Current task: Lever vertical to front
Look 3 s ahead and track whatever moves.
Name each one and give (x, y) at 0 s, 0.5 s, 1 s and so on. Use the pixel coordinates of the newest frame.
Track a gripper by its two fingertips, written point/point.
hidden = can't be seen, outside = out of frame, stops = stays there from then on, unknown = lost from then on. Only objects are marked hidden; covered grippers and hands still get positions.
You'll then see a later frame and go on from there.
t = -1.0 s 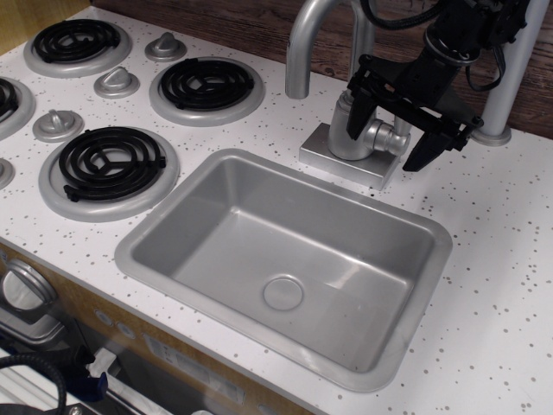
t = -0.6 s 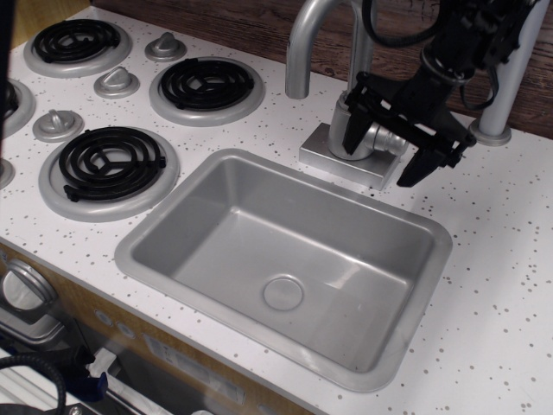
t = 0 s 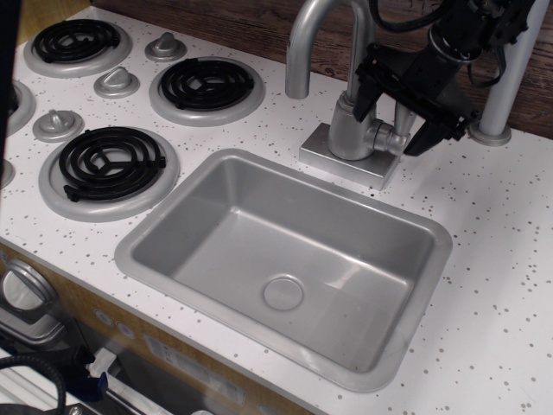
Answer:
silver faucet lever: (399, 126) (401, 122) (401, 122) (400, 124) (389, 138) (384, 150) (382, 155)
black robot gripper: (359, 122)/(407, 154) (367, 110)/(411, 142) (377, 112)/(410, 135) (379, 116)/(408, 135) (363, 156)/(386, 169) (357, 182)/(377, 191) (356, 188)/(375, 197)

